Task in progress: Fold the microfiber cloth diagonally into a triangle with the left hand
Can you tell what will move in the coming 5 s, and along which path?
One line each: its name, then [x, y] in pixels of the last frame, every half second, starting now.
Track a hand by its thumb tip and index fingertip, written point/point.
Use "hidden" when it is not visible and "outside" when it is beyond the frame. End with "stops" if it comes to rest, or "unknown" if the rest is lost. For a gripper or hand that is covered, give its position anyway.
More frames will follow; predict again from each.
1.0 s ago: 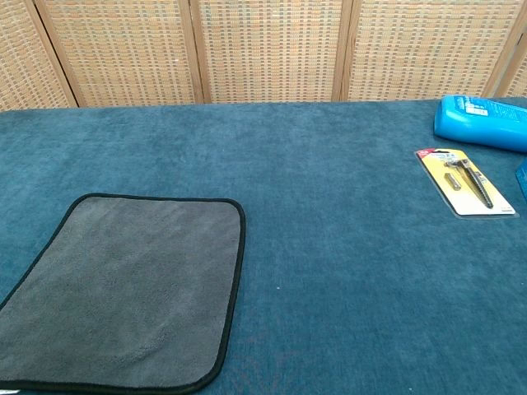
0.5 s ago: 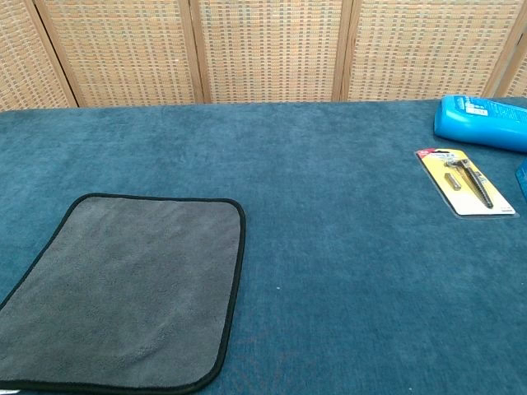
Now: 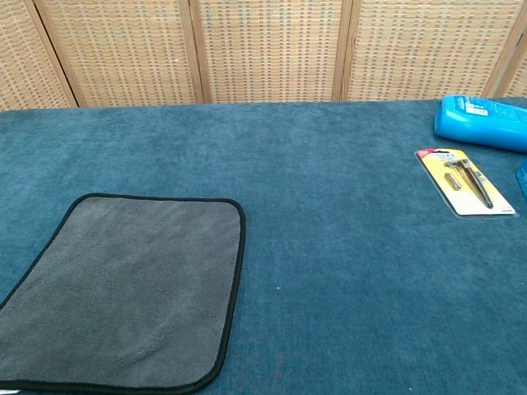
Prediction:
left robot hand: outside outside outside outside [0, 325]/[0, 317] [0, 327]/[8, 318] [0, 328]/[13, 319] [0, 328]/[16, 323] [0, 325]/[7, 326] [0, 318]/[0, 319] [0, 296]/[0, 291]

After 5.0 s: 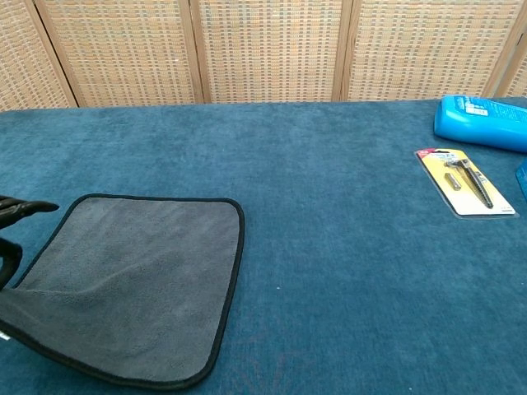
gray and green microfiber cloth: [131, 287] [150, 272] [162, 265] [170, 262] [174, 262] stops
left robot hand: [0, 295]/[0, 289] [52, 238]/[62, 226] [110, 209]/[118, 197] [163, 198]/[170, 188] [180, 207]/[187, 197] [181, 201]/[221, 143] [177, 195]/[220, 123] [100, 187]/[141, 102] outside outside outside

